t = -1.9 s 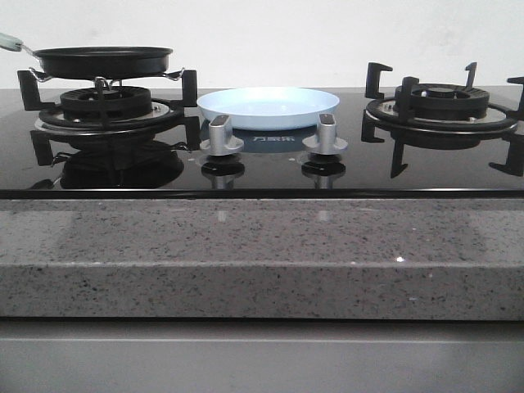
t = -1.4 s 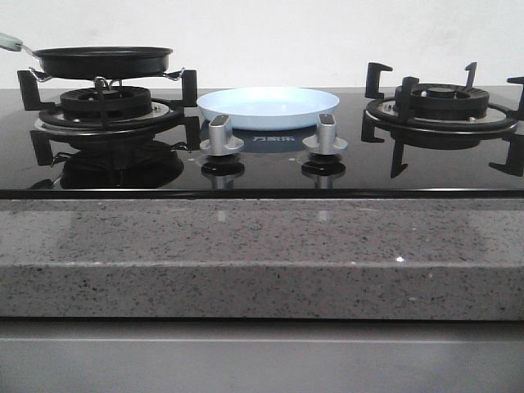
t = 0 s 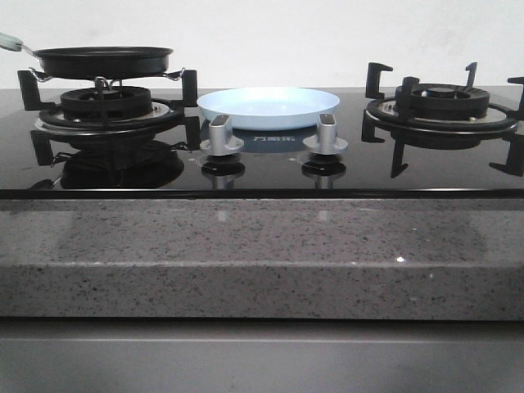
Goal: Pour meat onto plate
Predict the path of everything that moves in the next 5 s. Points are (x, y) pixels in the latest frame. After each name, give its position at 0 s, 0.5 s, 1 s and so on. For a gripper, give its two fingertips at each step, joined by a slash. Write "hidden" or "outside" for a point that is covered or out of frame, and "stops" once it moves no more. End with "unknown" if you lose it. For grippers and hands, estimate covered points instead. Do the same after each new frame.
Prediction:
light blue plate: (269, 108) (269, 108) (269, 108) (269, 108) (269, 108) (269, 108) (269, 108) (266, 111) (265, 103) (268, 72) (269, 60)
robot's right gripper: outside outside outside outside (410, 8)/(463, 13) (338, 41)/(379, 45) (308, 84)/(343, 87) (313, 101)/(331, 103) (317, 99)/(319, 100) (328, 21)/(330, 21) (341, 40)/(343, 40)

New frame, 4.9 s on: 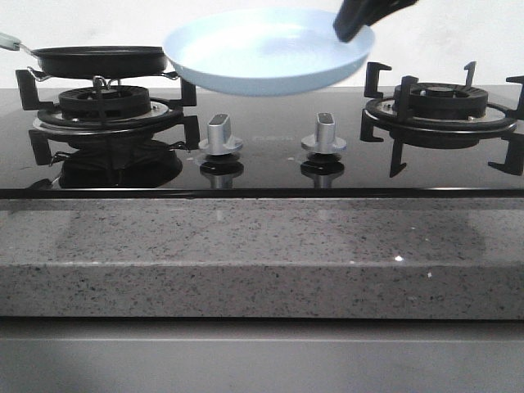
light blue plate: (269, 52) (269, 86) (269, 115) stops
black frying pan: (101, 62) (101, 62) (101, 62) (101, 62) (101, 62) (101, 62) (101, 62) (105, 58) (137, 43) (172, 27) (209, 14)
brown meat slices: hidden hidden hidden hidden hidden hidden hidden (95, 54) (133, 42) (173, 30) (211, 21)
robot's right gripper: (338, 26)/(340, 26) (339, 80)/(341, 81) stops

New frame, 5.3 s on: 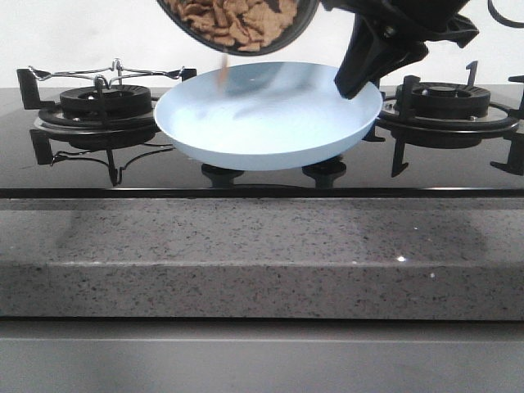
black frying pan: (236, 8) (247, 3) (246, 5) (169, 10) (107, 12) (100, 45) (103, 56) (103, 59) stops
brown meat slices: (235, 20) (256, 113) (260, 121) stops

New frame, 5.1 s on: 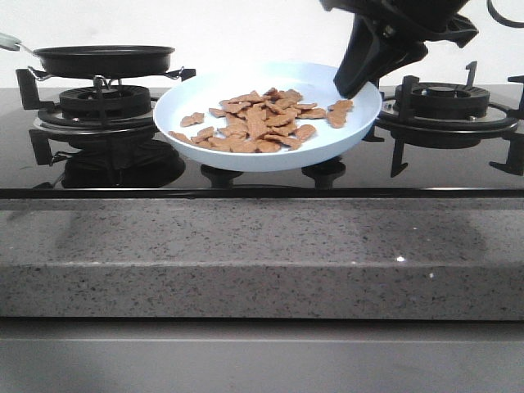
light blue plate: (269, 116) (276, 19) (276, 61) (277, 103) (273, 116) stops
brown meat slices: (260, 121) (273, 19) (273, 63) (273, 107) (271, 115) stops
robot's right gripper: (338, 80)/(341, 80) outside/(352, 0) (321, 49)/(323, 50) (326, 78)/(330, 78) (319, 53)/(344, 58) outside outside outside outside outside outside

